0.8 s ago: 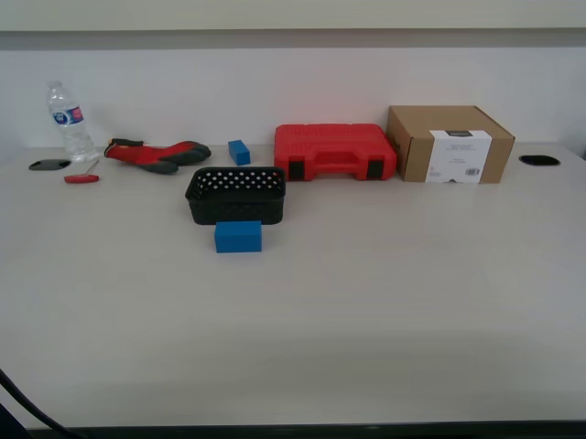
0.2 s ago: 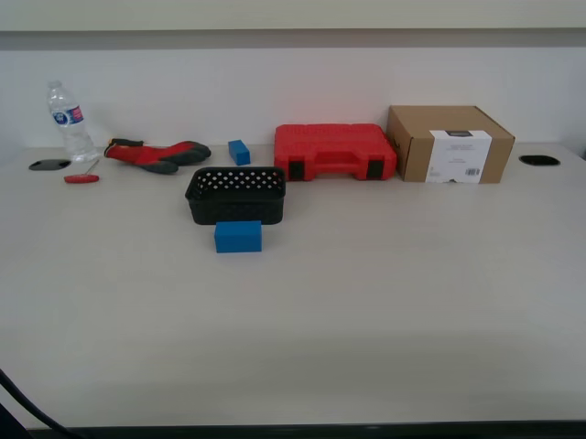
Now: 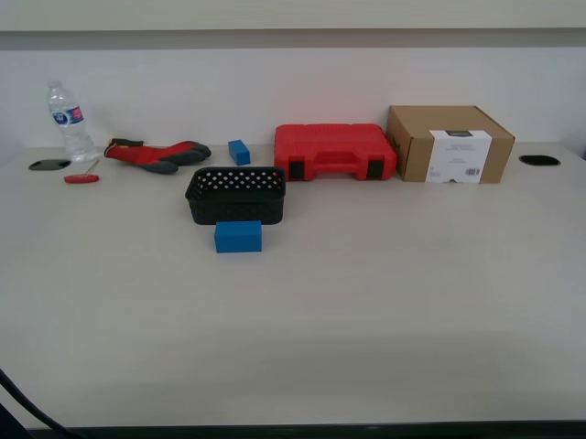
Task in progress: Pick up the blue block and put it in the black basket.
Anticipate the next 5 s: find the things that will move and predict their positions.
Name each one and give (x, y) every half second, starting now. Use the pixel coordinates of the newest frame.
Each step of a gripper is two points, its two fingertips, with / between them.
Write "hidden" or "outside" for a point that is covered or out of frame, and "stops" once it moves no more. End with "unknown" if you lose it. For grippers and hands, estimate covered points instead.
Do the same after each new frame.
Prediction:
blue block: (238, 237) (238, 237) (238, 237) (238, 237) (238, 237) (237, 237) (236, 237) (237, 237) (235, 242) (239, 199) (233, 165)
robot's left gripper: outside outside outside (208, 189)/(208, 189) (207, 224)/(208, 225) (217, 233)/(233, 252) (228, 220)/(237, 233) (240, 203)/(253, 228) (240, 247)/(245, 259) (250, 159)/(256, 170) (242, 166)/(248, 177)

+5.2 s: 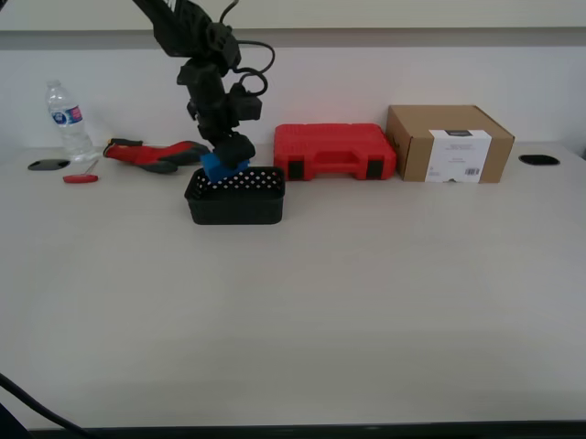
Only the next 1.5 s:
blue block: (224, 165) (226, 185) (231, 199) (231, 199)
robot's left gripper: (229, 160)/(236, 170) (222, 165)/(238, 182) (236, 173)/(236, 173) (233, 172)/(233, 172)

